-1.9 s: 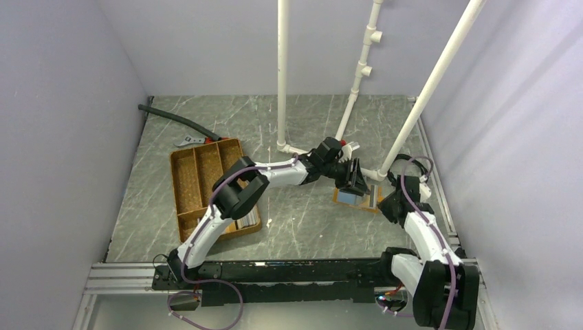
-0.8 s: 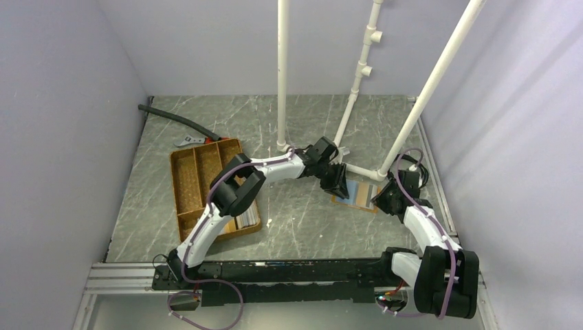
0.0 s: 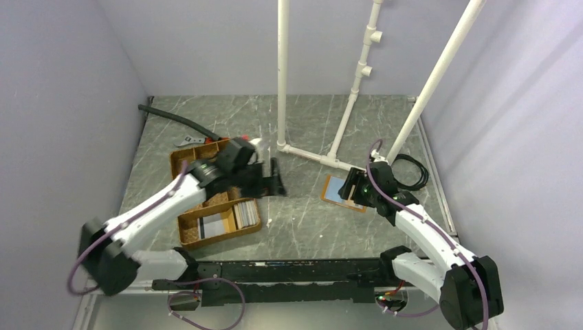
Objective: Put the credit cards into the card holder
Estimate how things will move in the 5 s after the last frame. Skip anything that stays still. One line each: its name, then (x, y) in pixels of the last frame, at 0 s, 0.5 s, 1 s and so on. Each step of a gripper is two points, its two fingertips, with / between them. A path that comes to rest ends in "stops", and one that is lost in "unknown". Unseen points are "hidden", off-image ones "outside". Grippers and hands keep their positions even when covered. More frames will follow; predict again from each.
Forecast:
gold credit card: (229, 221) (229, 221) hidden hidden hidden (240, 206) (285, 188) (329, 190) (335, 193) (330, 193) (328, 193)
robot's left gripper: (263, 196)/(286, 194) (224, 229)/(248, 219) (233, 223)/(253, 212) (240, 219)/(252, 212) (242, 217)/(242, 217) (235, 209)/(235, 209) (283, 188)/(283, 188) (324, 190)/(324, 190) (329, 194)/(329, 194) (324, 193)/(324, 193) (323, 192)/(323, 192)
robot's right gripper: (340, 192)/(357, 196) (292, 204)/(306, 204) (259, 208)/(268, 210) (254, 209)/(262, 211) (254, 209)/(262, 211) (271, 203)/(282, 203) (352, 194)/(368, 201) (360, 195)/(367, 199) (355, 194)/(361, 197) stops

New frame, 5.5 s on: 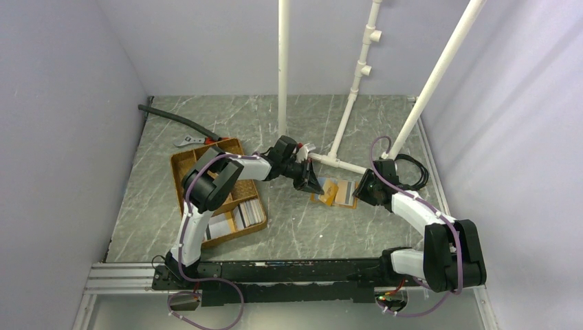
gold credit card: (329, 193) (329, 194) (333, 193) (336, 189) (333, 188) (334, 186) (334, 185) (336, 185) (339, 187) stops
robot's left gripper: (323, 193)/(323, 193) (323, 195)/(323, 195) (328, 192)/(328, 192) (330, 188)/(330, 188) (327, 187)/(327, 187) (327, 186)/(327, 186) (325, 185)/(325, 185) (329, 184)/(329, 184) (334, 189)/(334, 189) (334, 189)/(334, 189) (337, 190)/(340, 189)

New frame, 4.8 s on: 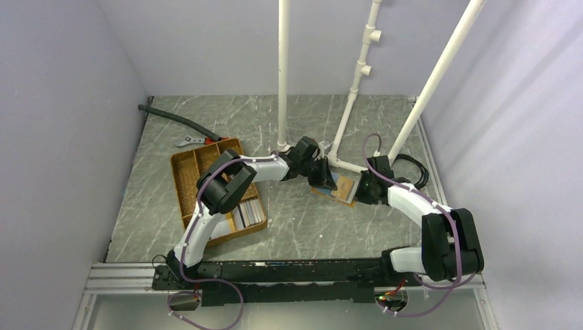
robot's left gripper: (336, 189)/(336, 189) (335, 189)/(342, 189) (339, 191)/(346, 192) (342, 194)/(349, 194) (331, 193)/(348, 195) (235, 195)/(259, 190) (231, 220)/(253, 210) (241, 221)/(260, 210) (247, 218)/(256, 213) (249, 217)/(250, 216) (242, 217)/(242, 217)
robot's right gripper: (354, 198)/(355, 198) (354, 196)/(355, 196) (353, 196)/(354, 196) (358, 199)/(359, 199) (356, 190)/(369, 195) (323, 191)/(339, 191) (293, 198)/(308, 195) (269, 206)/(275, 207) (262, 207)/(266, 207) stops

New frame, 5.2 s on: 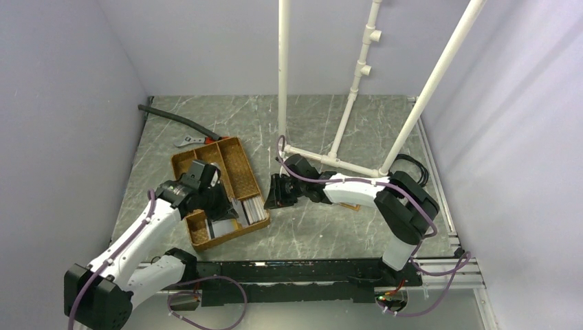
silver credit card: (240, 212) (252, 200) (267, 189) (299, 183) (323, 185) (339, 194) (345, 198) stops
robot's left gripper: (237, 216)/(237, 216) (238, 201)/(238, 201) (259, 195)/(259, 195) (263, 193)/(266, 191) (299, 190)/(304, 188) (326, 189)/(326, 189) stops
robot's right gripper: (265, 207)/(269, 206) (265, 202)/(275, 201) (271, 191)/(274, 193) (282, 185)/(282, 185) (344, 203)/(344, 203) stops

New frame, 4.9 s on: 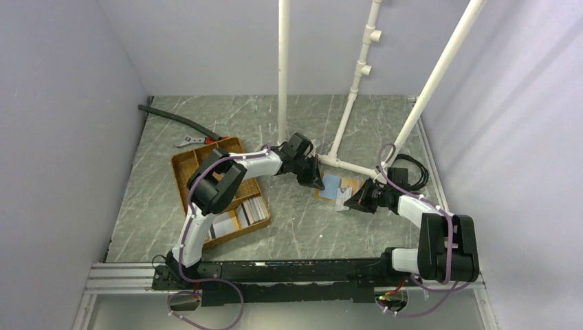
silver credit card: (343, 199) (342, 194) (342, 188) (341, 186) (341, 186) (332, 185) stops
robot's right gripper: (346, 203)/(346, 203) (344, 198)/(344, 198) (344, 192)/(344, 192) (337, 186)/(342, 190) (341, 186)/(354, 190) (329, 181)/(338, 184) (333, 184)/(342, 188) (331, 184)/(340, 188) (330, 185)/(340, 189) (328, 187)/(339, 190) (338, 186)/(346, 188)

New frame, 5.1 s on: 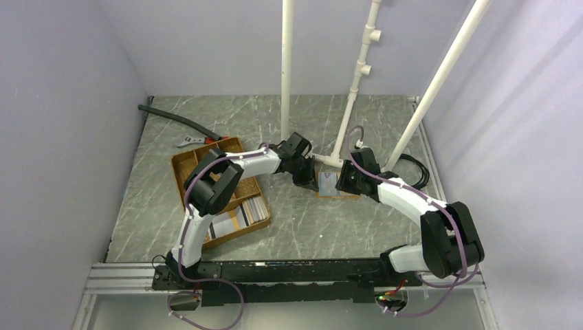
silver credit card: (328, 183) (328, 183) (328, 183) (328, 183) (331, 182) (337, 183) (346, 184) hidden hidden hidden hidden
robot's left gripper: (318, 189)/(318, 189) (316, 187)/(317, 187) (319, 185)/(324, 183) (320, 187)/(327, 185) (329, 184)/(334, 184) (340, 181)/(346, 180) (336, 188)/(345, 186) (255, 191)/(274, 186) (238, 220)/(259, 208) (244, 219)/(263, 207) (249, 215)/(258, 209)
robot's right gripper: (337, 186)/(344, 187) (335, 188)/(336, 188) (337, 187)/(337, 187) (337, 186)/(337, 186) (339, 189)/(339, 189) (357, 184)/(362, 186) (360, 179)/(369, 182) (332, 188)/(341, 188) (270, 204)/(280, 204) (263, 203)/(272, 205) (263, 205)/(271, 206)

